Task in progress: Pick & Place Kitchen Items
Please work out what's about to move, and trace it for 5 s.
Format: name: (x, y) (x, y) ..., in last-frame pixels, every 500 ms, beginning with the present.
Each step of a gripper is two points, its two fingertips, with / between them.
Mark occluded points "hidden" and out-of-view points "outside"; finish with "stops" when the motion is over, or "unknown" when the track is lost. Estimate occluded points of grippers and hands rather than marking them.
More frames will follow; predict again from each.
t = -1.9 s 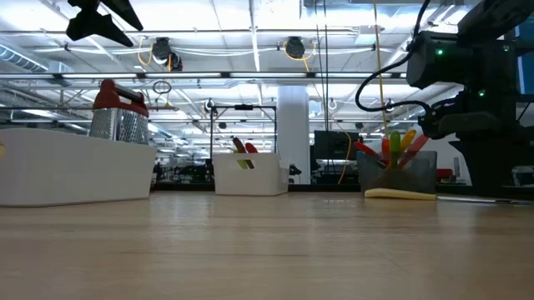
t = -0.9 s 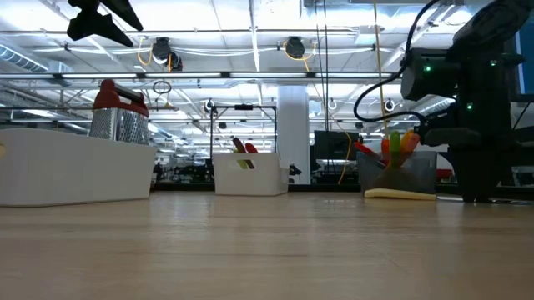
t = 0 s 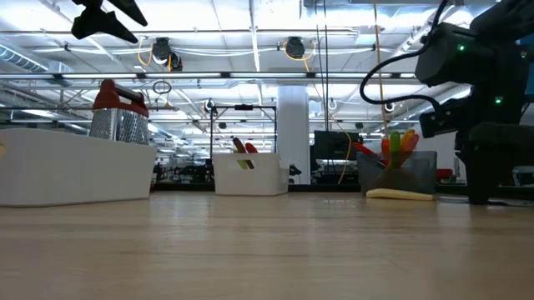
knife with cream handle: (447, 199) (435, 203) stops
robot's left gripper: (138, 42)/(147, 26) (139, 42)/(147, 26) (138, 40)/(146, 22) (137, 38)/(145, 18) (164, 30)/(169, 7) (223, 43)/(226, 19) (224, 49)/(227, 28) (204, 54)/(208, 35) (194, 63)/(197, 45) (194, 65)/(197, 49) (195, 66)/(197, 51)
robot's right gripper: (508, 225)/(503, 221) (507, 221)/(501, 221) (510, 219)/(503, 220) (457, 199)/(447, 201) (403, 168)/(400, 174) (368, 79)/(365, 88) (383, 104)/(382, 106) (431, 142)/(420, 155) (415, 123)/(409, 139) (417, 158)/(413, 167) (413, 183)/(408, 188)

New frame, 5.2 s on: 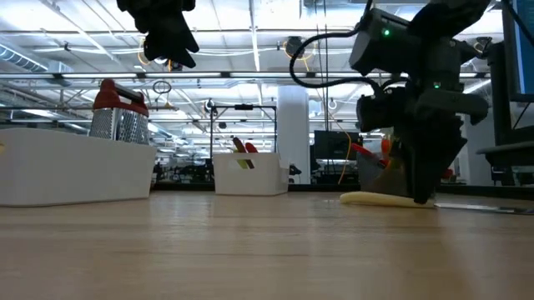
knife with cream handle: (438, 204) (435, 204) (407, 203) (387, 195) (359, 173) (317, 127) (283, 81) (265, 63) (259, 60) stops
robot's left gripper: (195, 66)/(197, 52) (195, 66)/(197, 52) (195, 66)/(197, 51) (194, 62)/(195, 44) (193, 55)/(193, 33) (194, 21)/outside (193, 20)/outside (204, 57)/(208, 25) (216, 62)/(220, 32) (228, 71)/(232, 40) (234, 67)/(235, 58)
robot's right gripper: (418, 201)/(413, 204) (398, 218)/(390, 217) (402, 233)/(398, 231) (369, 206)/(366, 205) (340, 177)/(337, 176) (297, 129)/(295, 127) (268, 82)/(266, 79) (254, 62)/(252, 58) (251, 60)/(249, 55) (249, 63)/(246, 58) (249, 63)/(246, 59)

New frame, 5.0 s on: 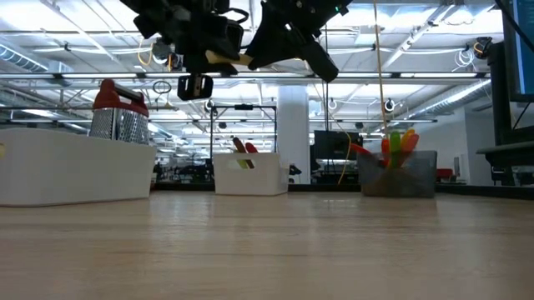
knife with cream handle: (260, 64) (251, 74) (214, 103) (145, 91) (75, 77) (65, 80) (51, 107) (44, 129) (48, 147) (52, 156) (52, 156)
robot's left gripper: (234, 67)/(235, 58) (226, 79)/(227, 73) (195, 114)/(198, 110) (115, 94)/(118, 92) (13, 69)/(16, 67) outside outside outside outside (63, 84)/(70, 74) (109, 4)/outside
robot's right gripper: (249, 63)/(246, 59) (251, 66)/(247, 55) (266, 67)/(263, 53) (285, 84)/(282, 72) (296, 47)/(296, 46) outside outside outside outside (376, 3)/(374, 14) (379, 24)/(380, 34)

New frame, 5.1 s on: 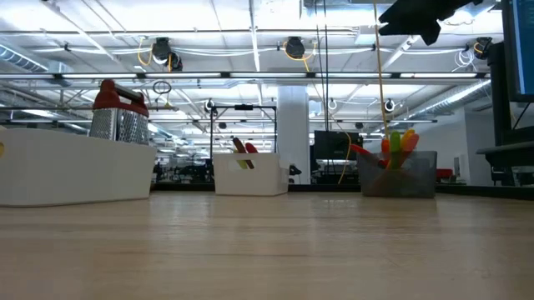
robot's left gripper: outside outside (84, 6)/outside (77, 17)/outside (100, 39)/(84, 14) (105, 55)/(88, 33) (122, 96)/(112, 81) (133, 89)/(123, 74) (134, 87)/(126, 70) stops
robot's right gripper: (379, 23)/(380, 33) (379, 16)/(379, 28) (378, 39)/(379, 51) (401, 41)/(401, 53) (400, 77)/(400, 90) (401, 88)/(401, 100) stops

